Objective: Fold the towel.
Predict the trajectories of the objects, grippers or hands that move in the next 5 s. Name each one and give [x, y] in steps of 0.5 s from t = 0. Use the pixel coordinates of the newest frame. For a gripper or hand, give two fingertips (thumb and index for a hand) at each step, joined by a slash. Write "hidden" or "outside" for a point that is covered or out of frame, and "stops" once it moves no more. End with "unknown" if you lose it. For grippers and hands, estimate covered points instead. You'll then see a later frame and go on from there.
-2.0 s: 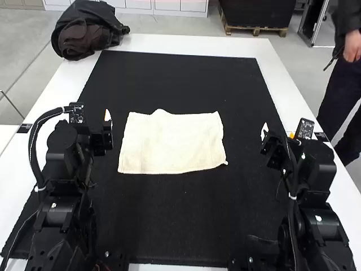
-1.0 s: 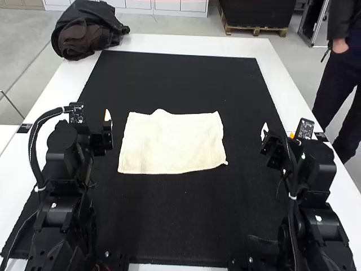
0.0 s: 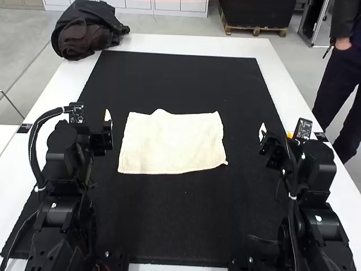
human hand: [351, 46]/[346, 55] [352, 44]/[347, 53] [352, 44]/[347, 52] [347, 44]/[342, 53] [344, 45]/[339, 54] [350, 46]/[345, 55] [355, 46]/[351, 55] [359, 45]/[355, 55] [360, 44]/[355, 54] [360, 43]/[356, 52] [360, 42]/[356, 51]
robot's left gripper: [77, 115]/[107, 112] [77, 115]/[107, 112] [76, 111]/[107, 109] [65, 85]/[100, 86] [77, 30]/[108, 35] [91, 78]/[117, 79] [103, 116]/[126, 117] [109, 124]/[130, 125] [113, 120]/[134, 120] stops
robot's right gripper: [264, 124]/[290, 129] [264, 126]/[291, 128] [264, 125]/[292, 126] [272, 101]/[302, 99] [267, 46]/[294, 44] [252, 97]/[275, 96] [242, 104]/[263, 99] [231, 111]/[251, 106] [226, 114]/[245, 109] [222, 114]/[240, 111] [214, 115]/[231, 112]

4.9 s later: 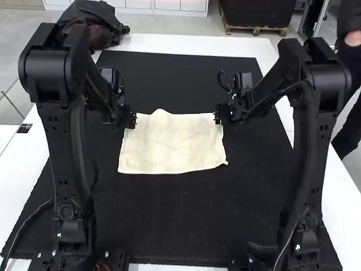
human hand: [360, 42]/[356, 51] [360, 42]/[355, 51] [355, 43]/[349, 52] [350, 42]/[344, 51] [349, 42]/[344, 51] [350, 42]/[345, 51] [356, 42]/[351, 51] [356, 41]/[350, 51] [355, 41]/[350, 50] [353, 42]/[348, 52] [352, 44]/[346, 53]
robot's left gripper: [116, 120]/[136, 120] [117, 117]/[136, 118] [118, 122]/[138, 122] [125, 123]/[132, 123] [130, 121]/[130, 121] [129, 115]/[129, 115] [128, 111]/[128, 111] [127, 104]/[127, 104] [126, 103]/[126, 103] [125, 111]/[125, 111] [123, 122]/[123, 122]
robot's right gripper: [215, 115]/[233, 111] [213, 120]/[230, 116] [212, 119]/[229, 115] [218, 117]/[224, 116] [218, 116]/[218, 116] [218, 110]/[218, 110] [223, 109]/[223, 109] [225, 104]/[225, 104] [227, 105]/[227, 105] [227, 118]/[227, 118] [228, 129]/[228, 129]

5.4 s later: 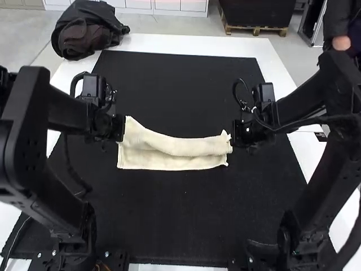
cream towel: [172, 150] [173, 154] [173, 154] [173, 155] [173, 155] [173, 154] [171, 152] [169, 151] [167, 149] [160, 150] [153, 150]
robot's left gripper: [122, 129]/[122, 129] [121, 136]/[121, 136] [107, 140]/[130, 141] [104, 131]/[128, 132] [99, 127]/[123, 127] [96, 124]/[121, 124] [92, 119]/[117, 118] [91, 119]/[116, 118] [90, 118]/[115, 117] [75, 117]/[101, 114] [69, 121]/[96, 117]
robot's right gripper: [228, 135]/[228, 135] [229, 143]/[229, 143] [222, 142]/[237, 142] [221, 137]/[238, 138] [216, 143]/[233, 143] [220, 147]/[227, 146] [225, 144]/[225, 144] [223, 131]/[223, 131] [201, 119]/[201, 119] [181, 122]/[181, 122] [161, 124]/[161, 124]

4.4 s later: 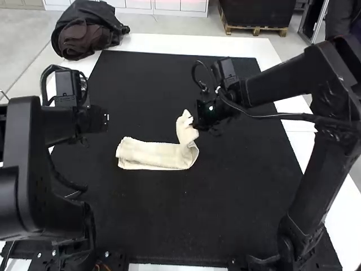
cream towel: [161, 150] [154, 150] [148, 150] [144, 150] [142, 152] stops
robot's left gripper: [79, 116]/[105, 114] [69, 121]/[95, 117] [69, 120]/[96, 117] [69, 120]/[96, 117] [69, 120]/[96, 117] [69, 120]/[96, 117] [69, 119]/[96, 116] [69, 119]/[96, 116] [69, 119]/[96, 116] [67, 109]/[94, 106] [80, 75]/[107, 73]
robot's right gripper: [186, 122]/[186, 122] [165, 124]/[165, 124] [148, 124]/[148, 124] [133, 125]/[133, 125] [125, 125]/[132, 125] [124, 108]/[131, 108] [141, 123]/[141, 123] [135, 135]/[135, 135] [135, 151]/[135, 151] [132, 136]/[132, 136] [154, 54]/[154, 54]

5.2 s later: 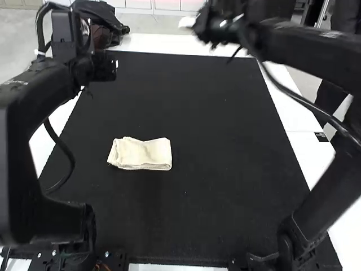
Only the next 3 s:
human hand: outside outside outside [343, 57]/[337, 62] [338, 65]/[332, 69] outside outside
robot's left gripper: [89, 63]/[115, 60] [84, 37]/[114, 34] outside outside [45, 41]/[88, 43] [62, 97]/[95, 92] [68, 120]/[98, 111]
robot's right gripper: [181, 19]/[181, 19] outside outside outside [302, 53]/[339, 59] [287, 85]/[319, 90] [270, 126]/[298, 129]

